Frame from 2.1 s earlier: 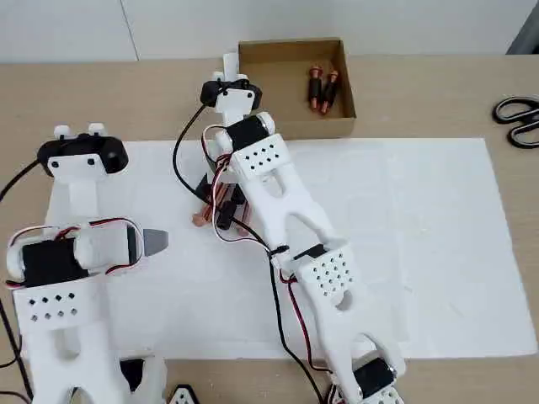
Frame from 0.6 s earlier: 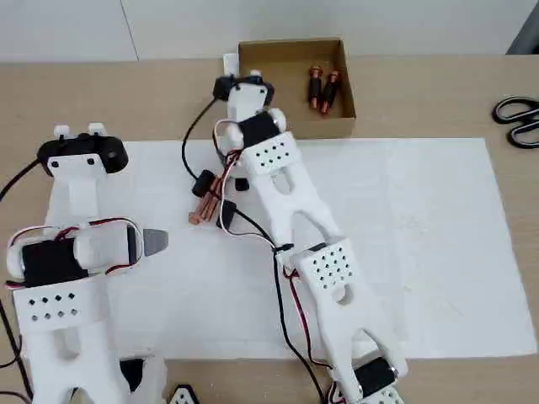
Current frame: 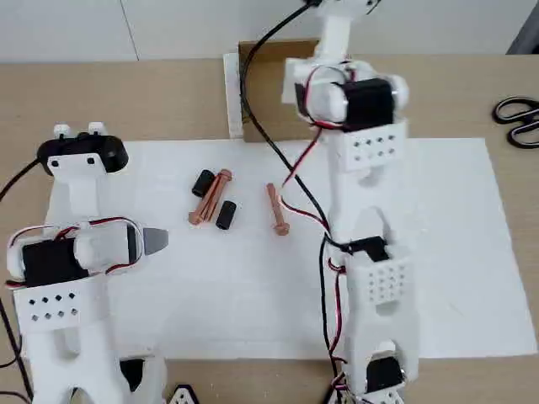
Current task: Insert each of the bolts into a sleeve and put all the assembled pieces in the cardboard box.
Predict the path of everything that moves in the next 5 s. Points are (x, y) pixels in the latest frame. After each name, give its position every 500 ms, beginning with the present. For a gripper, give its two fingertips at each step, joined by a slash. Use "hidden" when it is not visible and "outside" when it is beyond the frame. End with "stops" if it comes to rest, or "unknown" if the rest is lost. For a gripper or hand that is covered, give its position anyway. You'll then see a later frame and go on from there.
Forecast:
black sleeve: hidden (339, 151) (340, 182) (340, 211) (334, 219) (332, 221) (336, 220) (338, 220) (338, 220) hidden (369, 193)
left gripper: (105, 244)/(168, 240) (105, 243)/(168, 239) (105, 243)/(168, 239) (106, 243)/(168, 239) (108, 244)/(169, 240) (108, 244)/(169, 240) (108, 244)/(169, 240) (108, 244)/(169, 240) (111, 244)/(173, 240) (135, 239)/(194, 237) (215, 215)/(265, 222)
right gripper: (321, 110)/(303, 109) (349, 149)/(330, 146) (350, 178)/(332, 176) (349, 206)/(331, 204) (343, 214)/(325, 213) (342, 216)/(324, 216) (345, 217)/(327, 217) (347, 218)/(329, 217) (355, 208)/(337, 208) (372, 189)/(353, 189) (377, 193)/(359, 193)

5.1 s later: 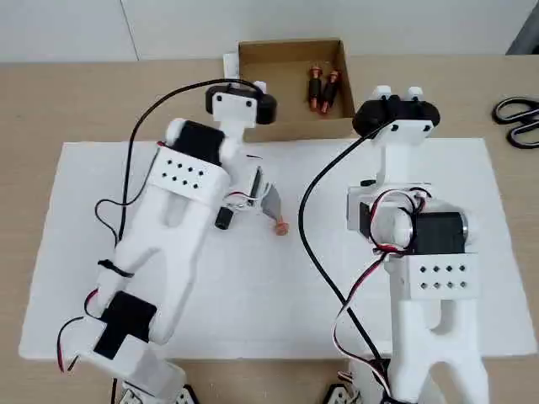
copper bolt: (277, 210) (277, 210) (277, 210) (276, 210) (272, 210) (267, 211) (264, 211) (264, 211) (264, 211) (259, 197) (251, 205)
black sleeve: (369, 193) (369, 193) (369, 193) (369, 193) (369, 193) (369, 193) (369, 193) (369, 194) (369, 194) (374, 194) (384, 194)
left gripper: (232, 210)/(279, 219) (241, 200)/(285, 199) (245, 210)/(286, 209) (252, 208)/(291, 206) (254, 209)/(284, 208) (256, 210)/(277, 209) (257, 211)/(272, 211) (257, 212)/(271, 213) (258, 214)/(271, 215) (252, 198)/(261, 205) (241, 200)/(244, 214)
right gripper: (378, 194)/(360, 194) (378, 194)/(360, 194) (378, 194)/(360, 194) (378, 194)/(360, 194) (378, 194)/(360, 194) (378, 194)/(360, 194) (378, 194)/(360, 194) (378, 194)/(360, 194) (378, 195)/(360, 195) (383, 195)/(365, 195) (393, 195)/(374, 194)

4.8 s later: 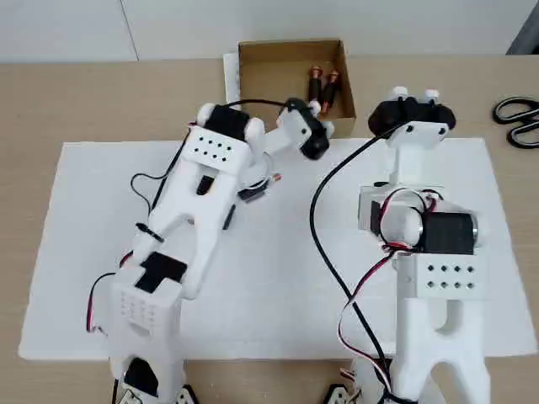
copper bolt: (252, 188) (249, 231) (252, 242) (251, 248) stops
black sleeve: (382, 194) (387, 194) (387, 194) (386, 194) (386, 194) (387, 193) (387, 193) (387, 190) (387, 188) stops
left gripper: (243, 184)/(248, 198) (237, 224)/(237, 239) (241, 236)/(241, 250) (243, 239)/(243, 255) (238, 214)/(242, 231) (240, 195)/(253, 200) (227, 221)/(253, 211) (226, 241)/(256, 230) (231, 255)/(263, 246) (234, 255)/(267, 247) (229, 256)/(262, 247)

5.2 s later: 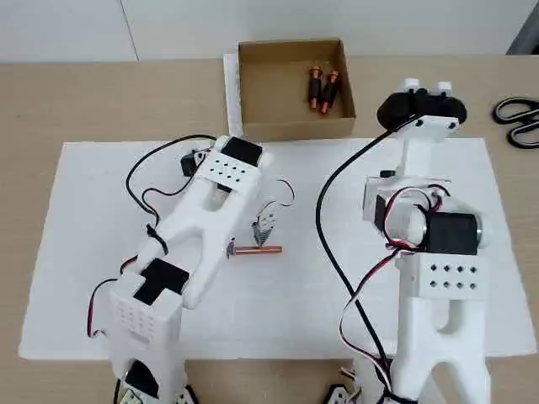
copper bolt: (251, 250) (248, 254) (245, 258) (243, 260) (243, 260) (245, 258) (246, 257) (245, 253) (228, 223) (180, 231) (185, 248)
black sleeve: (387, 183) (387, 183) (387, 183) (387, 183) (387, 184) (385, 188) (383, 190) (383, 190) (385, 188) (384, 181) (367, 180)
left gripper: (228, 257)/(260, 247) (226, 261)/(256, 250) (224, 266)/(252, 253) (224, 268)/(250, 254) (228, 267)/(250, 254) (233, 264)/(249, 253) (238, 260)/(250, 252) (239, 255)/(251, 248) (221, 223)/(234, 219) (175, 224)/(189, 228) (180, 241)/(193, 246)
right gripper: (397, 185)/(378, 184) (397, 185)/(378, 184) (397, 185)/(378, 184) (397, 185)/(378, 184) (396, 186)/(378, 185) (394, 189)/(376, 188) (392, 192)/(374, 190) (393, 192)/(374, 190) (394, 191)/(375, 189) (393, 185)/(375, 184) (376, 186)/(358, 185)

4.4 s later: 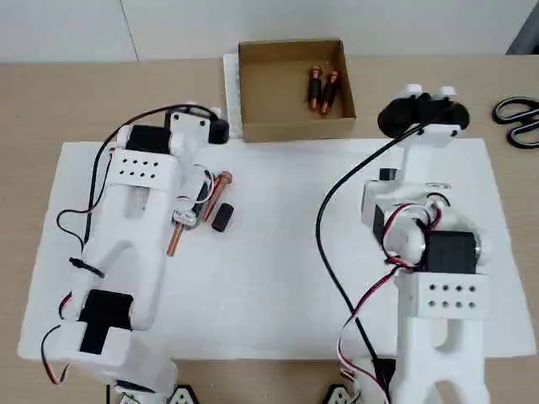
copper bolt: (179, 227) (184, 245) (188, 258) (187, 258) (187, 257) (183, 246) (188, 227) (195, 206) (218, 187) (233, 162) (239, 152)
black sleeve: (387, 181) (371, 180) (357, 180) (357, 180) (357, 180) (357, 180) (366, 183) (378, 188) (373, 201) (357, 205) (331, 212)
left gripper: (174, 221)/(188, 225) (179, 238)/(192, 242) (183, 251)/(196, 256) (183, 247)/(197, 252) (184, 244)/(198, 249) (180, 233)/(193, 238) (185, 213)/(198, 219) (192, 192)/(207, 197) (214, 172)/(229, 176) (226, 149)/(241, 151) (230, 136)/(247, 138)
right gripper: (397, 185)/(378, 184) (380, 186)/(361, 185) (366, 186)/(348, 186) (366, 186)/(348, 186) (366, 186)/(348, 186) (366, 186)/(348, 186) (377, 186)/(355, 189) (391, 185)/(364, 192) (386, 198)/(360, 203) (369, 206)/(345, 203) (343, 212)/(319, 211)

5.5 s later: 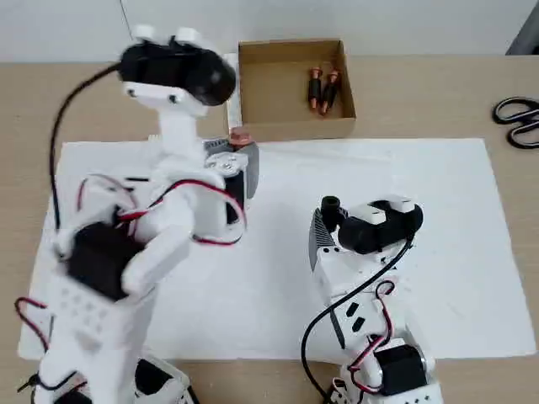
copper bolt: (243, 161) (282, 165) (295, 169) (297, 169) (298, 172) (299, 178) (298, 188) (298, 199) (300, 215) (302, 225) (336, 189)
black sleeve: (330, 212) (315, 218) (306, 219) (304, 219) (303, 219) (302, 221) (300, 223) (300, 224) (301, 224) (302, 224) (336, 188)
left gripper: (231, 144)/(251, 146) (271, 145)/(292, 148) (285, 148)/(306, 151) (286, 148)/(308, 151) (288, 151)/(309, 154) (288, 158)/(309, 160) (286, 169)/(308, 172) (285, 180)/(306, 184) (284, 185)/(316, 193) (257, 179)/(302, 190) (173, 195)/(221, 205)
right gripper: (343, 212)/(318, 212) (327, 217)/(304, 218) (318, 217)/(295, 222) (315, 216)/(293, 222) (315, 216)/(292, 222) (314, 217)/(291, 223) (312, 218)/(289, 225) (312, 219)/(289, 226) (313, 218)/(290, 225) (314, 216)/(289, 225) (349, 180)/(322, 184)

